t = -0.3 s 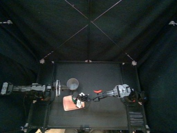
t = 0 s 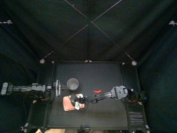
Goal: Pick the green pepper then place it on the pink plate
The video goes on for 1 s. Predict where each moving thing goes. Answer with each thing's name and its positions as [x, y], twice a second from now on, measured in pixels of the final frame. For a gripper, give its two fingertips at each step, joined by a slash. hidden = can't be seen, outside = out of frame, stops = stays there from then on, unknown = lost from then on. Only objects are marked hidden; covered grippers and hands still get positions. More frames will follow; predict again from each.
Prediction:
right gripper: [72, 105]/[73, 102] [72, 104]/[73, 100] [77, 104]/[77, 98]

